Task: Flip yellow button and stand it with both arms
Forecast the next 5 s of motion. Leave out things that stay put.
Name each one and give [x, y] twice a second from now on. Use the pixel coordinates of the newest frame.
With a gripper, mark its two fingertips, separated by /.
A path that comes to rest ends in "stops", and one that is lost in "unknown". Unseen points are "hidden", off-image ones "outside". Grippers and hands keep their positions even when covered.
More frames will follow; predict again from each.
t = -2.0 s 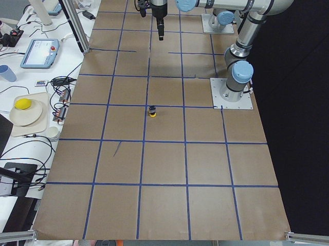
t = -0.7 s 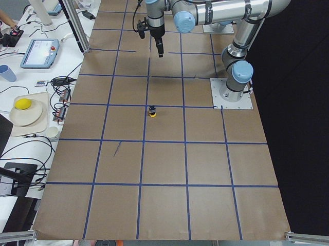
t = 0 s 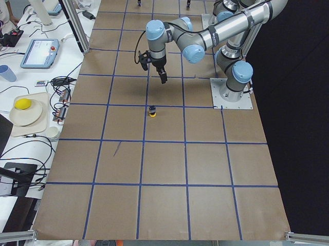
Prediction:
yellow button with black body: [152, 111] [152, 111] [152, 111] [152, 111] [152, 111] [152, 111] [151, 107] [146, 85] hidden hidden hidden
robot's left gripper: [164, 85]/[158, 73] [160, 100]/[153, 89] [160, 110]/[154, 99] [157, 116]/[152, 105] [157, 117]/[152, 105] [156, 114]/[153, 109] [154, 109]/[152, 105] [148, 88]/[146, 84] [147, 58]/[144, 54] [148, 28]/[144, 25] [153, 10]/[148, 8]

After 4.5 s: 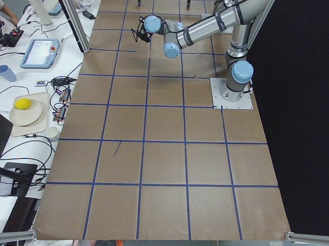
robot's left gripper: [148, 29]/[144, 26] [153, 10]/[148, 8] [155, 3]/[151, 2] outside outside outside outside outside outside outside outside

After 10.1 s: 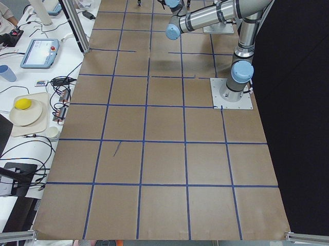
robot's right gripper: outside outside outside outside outside outside outside [154, 1]/outside [154, 3]/[150, 1] [158, 4]/[154, 2] [160, 6]/[156, 4]

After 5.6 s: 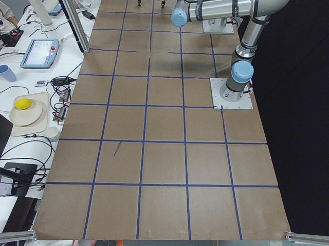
robot's left gripper: outside outside outside outside outside outside [209, 18]/[199, 7] [203, 27]/[192, 19] [206, 9]/outside outside outside
robot's right gripper: [161, 7]/[155, 5] [162, 2]/outside outside outside outside outside outside outside outside stops

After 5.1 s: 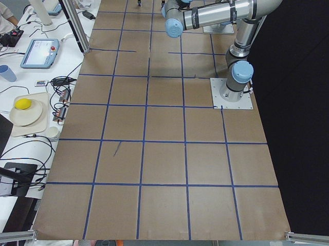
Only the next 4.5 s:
robot's left gripper: outside outside outside outside outside outside [149, 4]/outside [150, 26]/[144, 12] [163, 38]/[157, 26] [179, 41]/[174, 30]

